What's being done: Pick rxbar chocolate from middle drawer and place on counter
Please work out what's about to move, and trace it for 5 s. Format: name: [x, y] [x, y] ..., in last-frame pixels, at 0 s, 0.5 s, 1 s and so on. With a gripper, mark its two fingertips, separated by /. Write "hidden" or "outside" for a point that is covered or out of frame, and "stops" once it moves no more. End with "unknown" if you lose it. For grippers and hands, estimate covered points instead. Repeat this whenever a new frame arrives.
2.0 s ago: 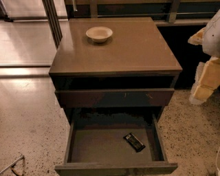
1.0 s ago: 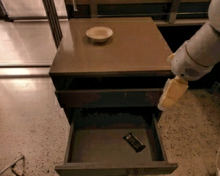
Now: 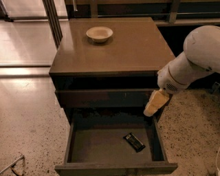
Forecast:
robot gripper with yellow fingers: [146, 115]/[158, 73] [146, 130]/[160, 93] [143, 141]/[157, 109] [140, 149]/[153, 119] [141, 153]/[153, 123] [139, 158]/[149, 126] [138, 159]/[148, 126] [135, 157]/[145, 123] [132, 154]/[143, 120] [129, 152]/[141, 120] [128, 151]/[140, 121]

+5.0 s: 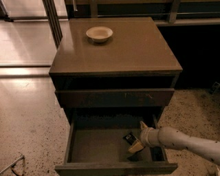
robot gripper with yellow fingers: [128, 151]/[140, 121] [128, 151]/[141, 123] [128, 152]/[140, 124] [128, 154]/[139, 125] [128, 152]/[138, 128] [128, 148]/[135, 132] [129, 145]/[134, 134] [130, 145]/[134, 135] [130, 144]/[134, 134] [129, 144]/[133, 133] [129, 143]/[132, 132]

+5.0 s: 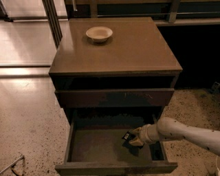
black rxbar chocolate bar: [133, 140] [133, 138] [133, 137] [134, 131] [133, 130] [135, 115] [136, 101] [138, 80] [135, 72] [132, 61] [128, 49]
robot gripper with yellow fingers: [129, 143]/[132, 132] [128, 143]/[131, 130] [128, 143]/[130, 129] [130, 135]/[130, 122] [130, 134]/[130, 122] [130, 120]/[131, 107] [131, 105]/[132, 92] [133, 84]/[134, 69] [130, 76]/[132, 63] [126, 64]/[129, 52] [122, 51]/[126, 41]

